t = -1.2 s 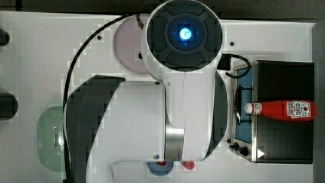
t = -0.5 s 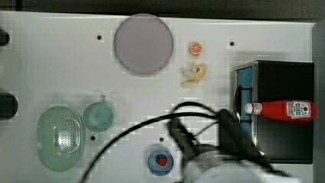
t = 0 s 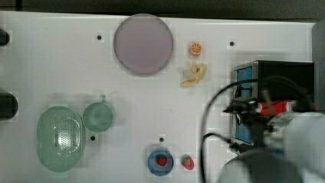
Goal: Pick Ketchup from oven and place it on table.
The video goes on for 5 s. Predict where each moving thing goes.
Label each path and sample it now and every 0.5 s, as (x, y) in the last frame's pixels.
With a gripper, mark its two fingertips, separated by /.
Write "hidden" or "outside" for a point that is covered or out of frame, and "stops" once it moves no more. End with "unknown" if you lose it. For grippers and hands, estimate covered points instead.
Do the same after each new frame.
red ketchup bottle: (284, 110) (284, 110) (284, 110) (284, 109) (284, 109) (289, 110) (286, 99) (227, 85) (161, 82) hidden hidden
gripper: (249, 146)/(236, 111) (286, 137)/(282, 105) (301, 130)/(300, 102) (296, 128)/(299, 102) (292, 125)/(294, 100) (295, 123)/(297, 104) (309, 112)/(308, 90) (254, 83)/(243, 57) (165, 82)/(147, 65) (156, 105)/(143, 91) (174, 117)/(166, 104)

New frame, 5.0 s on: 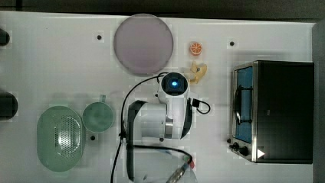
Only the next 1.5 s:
gripper: (173, 116)/(164, 103) (174, 120)/(162, 103) (173, 99)/(158, 78) (182, 107)/(157, 71)

